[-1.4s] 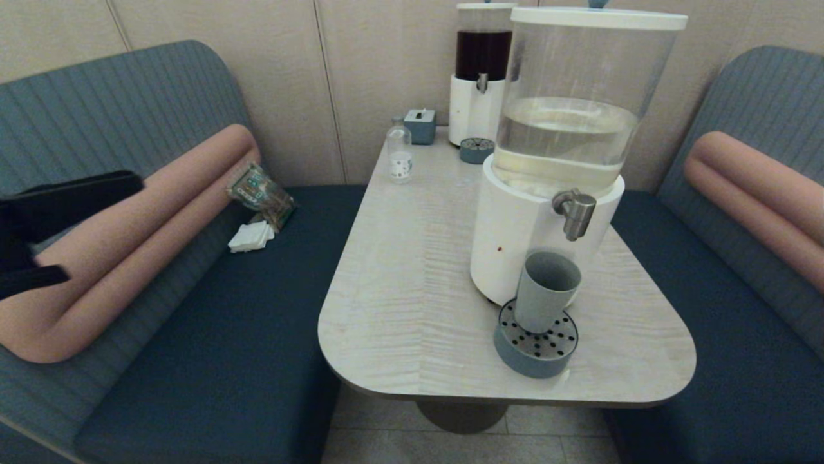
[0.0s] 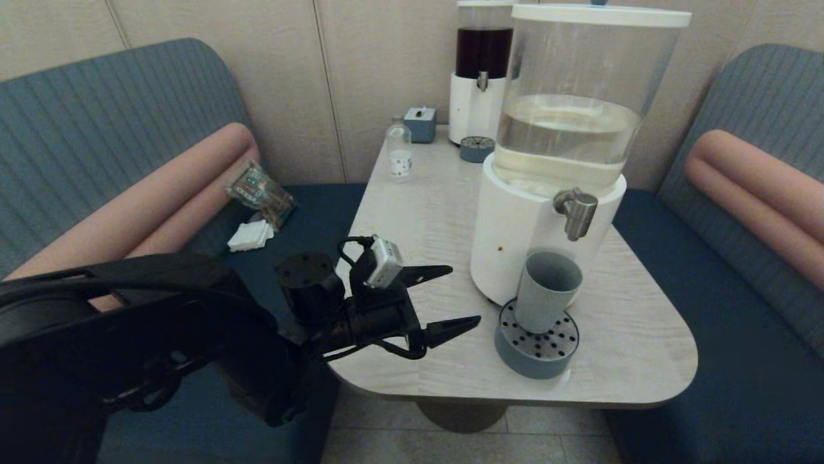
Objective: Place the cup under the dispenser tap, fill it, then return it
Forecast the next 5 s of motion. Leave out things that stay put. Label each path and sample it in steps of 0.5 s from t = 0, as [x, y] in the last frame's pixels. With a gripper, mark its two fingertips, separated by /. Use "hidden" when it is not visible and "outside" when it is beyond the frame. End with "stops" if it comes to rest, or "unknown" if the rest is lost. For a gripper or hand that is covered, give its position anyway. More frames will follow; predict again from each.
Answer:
gray cup: [546, 291] [546, 291] [546, 291] [546, 291] [546, 291] [545, 287] [525, 280] [501, 271] [471, 262] [404, 249] [366, 247]
robot's left gripper: [451, 267]/[478, 315] [479, 256]/[512, 305] [504, 262]/[540, 312] [519, 268]/[556, 320] [527, 265]/[564, 314] [537, 267]/[561, 299] [532, 271]/[556, 300] [520, 269]/[546, 299] [460, 238]/[485, 263] [374, 213]/[398, 226] [360, 237]/[381, 247]

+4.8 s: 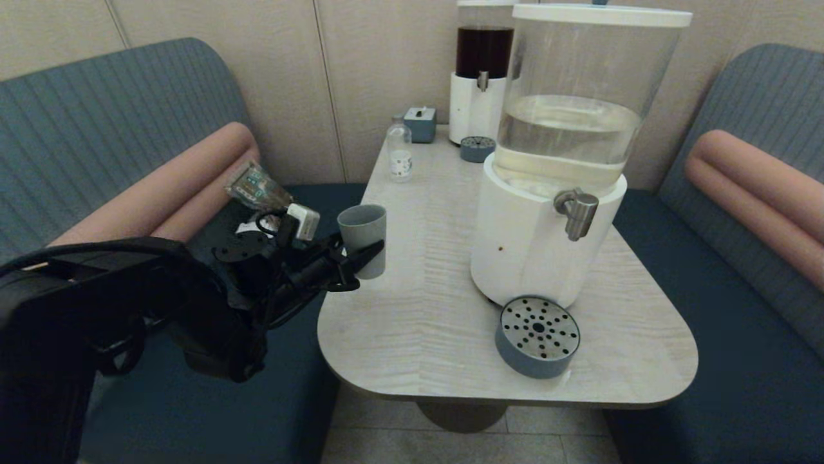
gray cup: [364, 241] [369, 256] stops
robot's left gripper: [359, 228]/[381, 240] [364, 245]/[385, 256] [364, 255]/[389, 267] [355, 254]/[387, 270] [323, 262]/[363, 285] [270, 258]/[296, 274] outside outside outside outside outside

